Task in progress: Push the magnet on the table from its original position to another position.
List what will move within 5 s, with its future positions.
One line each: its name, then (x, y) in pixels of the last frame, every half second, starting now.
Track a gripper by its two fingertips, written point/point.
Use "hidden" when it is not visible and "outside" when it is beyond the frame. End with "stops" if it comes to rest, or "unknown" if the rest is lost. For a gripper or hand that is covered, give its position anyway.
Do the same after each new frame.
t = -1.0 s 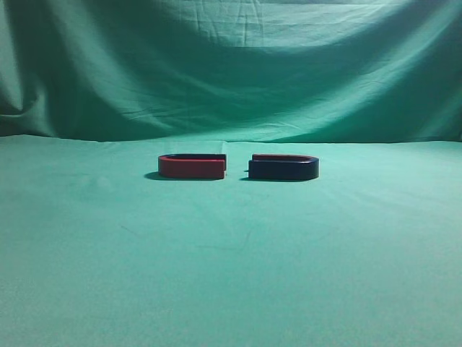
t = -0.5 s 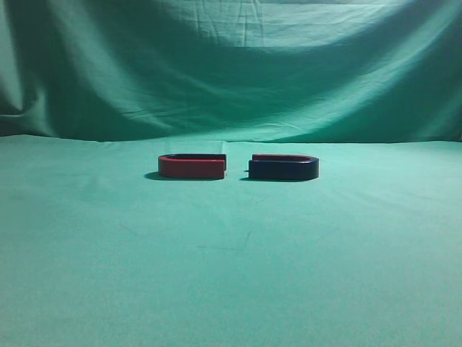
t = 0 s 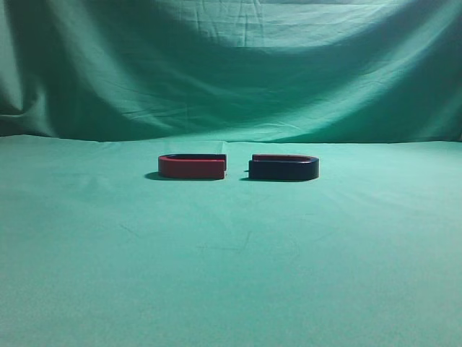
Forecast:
red and blue horseshoe magnet: (284, 167) (284, 167) (284, 167) (284, 167) (284, 167) (284, 167) (269, 166) (261, 167) stops
robot's right gripper: outside outside outside outside (385, 104)/(385, 104) (337, 158)/(337, 158) (312, 169)/(312, 169) (297, 148)/(297, 148) outside outside outside

